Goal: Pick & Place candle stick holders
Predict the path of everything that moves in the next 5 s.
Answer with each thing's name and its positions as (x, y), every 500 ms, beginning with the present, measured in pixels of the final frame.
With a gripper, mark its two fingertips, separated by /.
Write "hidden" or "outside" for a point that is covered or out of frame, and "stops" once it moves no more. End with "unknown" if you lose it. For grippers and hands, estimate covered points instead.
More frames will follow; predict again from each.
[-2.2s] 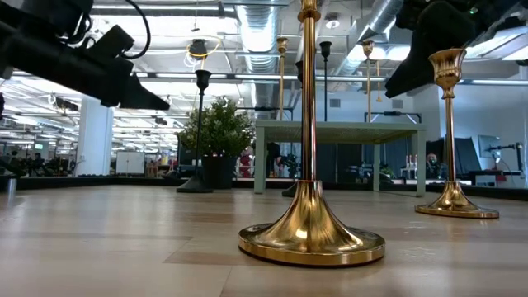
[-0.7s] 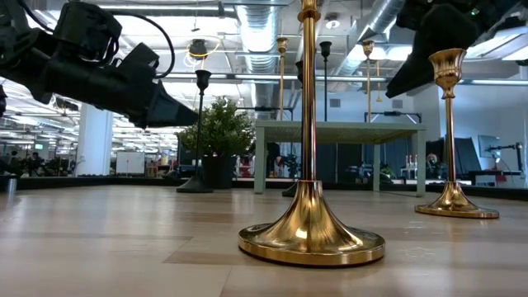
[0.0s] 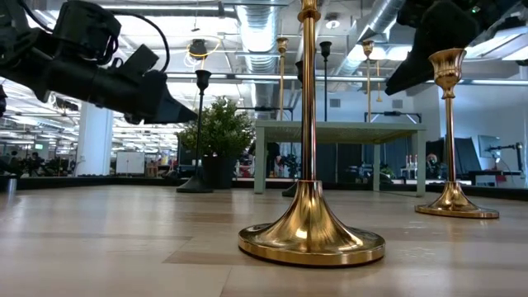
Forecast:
black candlestick holder: (198, 132) (198, 132) (198, 132) (198, 130) (202, 102) (221, 64) (256, 63) (292, 62) (305, 66) (308, 71) (309, 73)
robot's left gripper: (190, 120)/(195, 118) (197, 107)/(204, 104) (207, 112)/(213, 111) (216, 113)/(217, 113) (213, 80)/(214, 80) (234, 16)/(235, 16) (278, 31)/(278, 31) (305, 40)/(306, 40) (314, 48)/(314, 48) (316, 56)/(317, 56) (316, 56)/(317, 55)
robot's right gripper: (388, 87)/(386, 93) (388, 87)/(386, 93) (388, 87)/(386, 93) (388, 87)/(386, 94) (390, 88)/(388, 95) (396, 94)/(393, 99) (400, 94)/(395, 101) stops

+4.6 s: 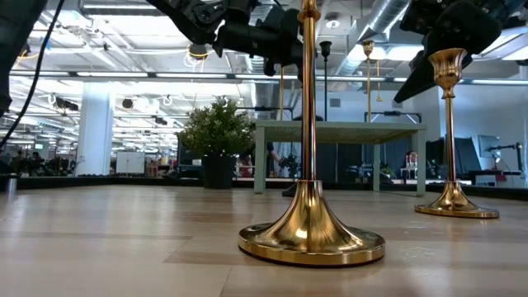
robot's left gripper: (316, 55)/(317, 55) (316, 56)/(317, 55) (320, 65)/(320, 64) (319, 63)/(321, 60) (312, 68)/(319, 61) (296, 53)/(303, 44) (251, 29)/(250, 20) (201, 51)/(200, 51) (183, 47)/(183, 46) (182, 48)/(182, 48) (186, 52)/(185, 52)
robot's right gripper: (402, 94)/(396, 101) (402, 94)/(396, 101) (402, 94)/(396, 101) (403, 95)/(397, 102) (403, 96)/(398, 103) (404, 96)/(398, 103) (402, 95)/(396, 102) (371, 74)/(368, 84) (319, 108)/(326, 111) (300, 93)/(311, 99) (297, 99)/(308, 108)

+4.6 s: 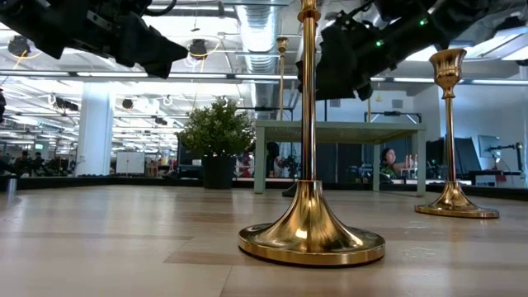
black candlestick holder: (301, 130) (301, 130) (301, 130) (300, 130) (347, 75) (366, 54) (360, 63) (353, 73) (349, 79) (352, 78) (353, 77)
robot's right gripper: (299, 90)/(309, 99) (295, 107)/(306, 115) (287, 108)/(296, 115) (293, 113)/(294, 114) (337, 58)/(337, 58) (359, 39)/(359, 39) (343, 50)/(343, 50) (340, 66)/(340, 66) (340, 72)/(340, 72) (342, 76)/(344, 77) (344, 73)/(350, 78)

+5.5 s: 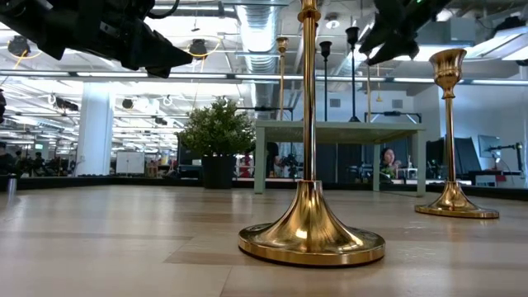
robot's left gripper: (188, 55)/(188, 55) (188, 55)/(188, 55) (188, 55)/(188, 55) (188, 55)/(188, 55) (188, 55)/(188, 55) (188, 55)/(188, 55) (186, 62)/(185, 62) (183, 67)/(183, 67) stops
robot's right gripper: (359, 54)/(367, 65) (398, 33)/(403, 52) (445, 41)/(442, 66) (453, 80)/(449, 104) (471, 93)/(463, 116) (502, 141)/(489, 152) (507, 138)/(482, 144) (470, 92)/(449, 93) (471, 84)/(444, 95) (466, 83)/(447, 106) (483, 105)/(458, 126)

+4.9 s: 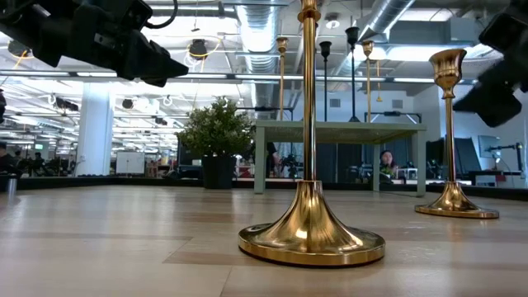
short gold candlestick holder: (452, 134) (452, 134) (452, 134) (450, 130) (442, 109) (429, 83) (403, 47) (389, 63) (388, 72) (388, 81) (387, 88)
robot's right gripper: (477, 82)/(453, 107) (483, 122)/(456, 140) (452, 121)/(430, 139) (444, 130)/(429, 142) (436, 130)/(435, 131) (415, 82)/(415, 82) (394, 42)/(394, 42) (383, 64)/(383, 64) (384, 83)/(384, 83) (382, 93)/(382, 93) (381, 95)/(385, 97)

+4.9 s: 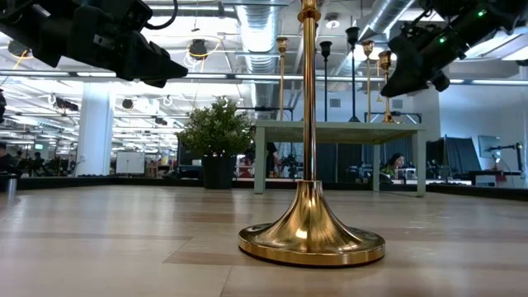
robot's left gripper: (183, 68)/(183, 68) (183, 68)/(183, 68) (182, 66)/(181, 66) (182, 68)/(181, 68) (189, 86)/(188, 86) (191, 95)/(182, 93) (232, 86)/(183, 66) (283, 87)/(224, 76) (291, 65)/(232, 42) (313, 38)/(268, 12) (296, 28)/(289, 24)
robot's right gripper: (381, 95)/(384, 97) (388, 75)/(397, 84) (408, 69)/(413, 78) (411, 75)/(413, 81) (412, 84)/(413, 88) (408, 76)/(411, 79) (409, 78)/(411, 81) (410, 72)/(412, 77) stops

